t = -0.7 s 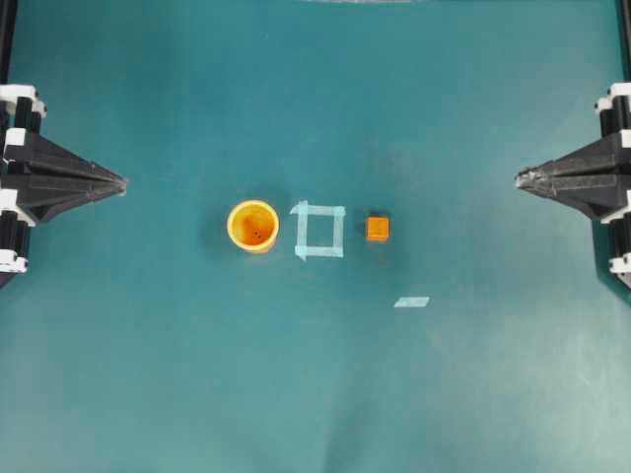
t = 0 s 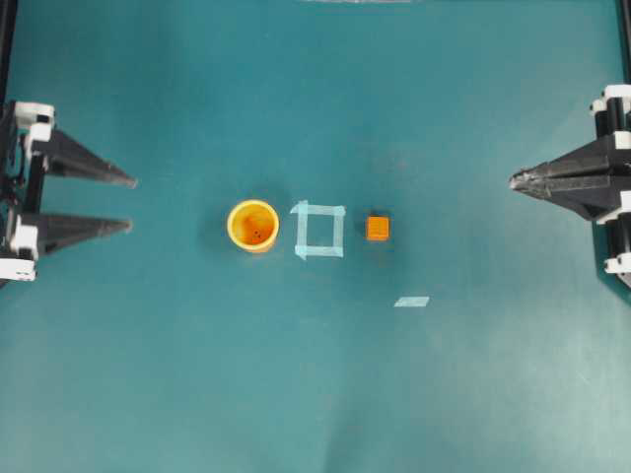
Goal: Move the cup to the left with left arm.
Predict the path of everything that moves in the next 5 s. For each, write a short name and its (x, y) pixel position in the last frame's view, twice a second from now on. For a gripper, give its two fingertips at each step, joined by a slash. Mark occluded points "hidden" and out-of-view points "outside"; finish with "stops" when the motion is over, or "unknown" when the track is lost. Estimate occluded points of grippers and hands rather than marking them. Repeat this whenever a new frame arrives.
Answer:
orange cup: (253, 227) (253, 227) (253, 227) (254, 226) (255, 226) (257, 226) (235, 225) (190, 224) (138, 229) (106, 236) (99, 236)
robot's left gripper: (135, 174)/(130, 225) (169, 184)/(164, 252) (205, 193)/(202, 258) (239, 192)/(239, 254) (263, 197)/(262, 260) (274, 203)/(274, 257) (263, 201)/(264, 252) (210, 202)/(210, 254) (158, 201)/(156, 254) (129, 213)/(123, 267) (125, 214)/(118, 268)

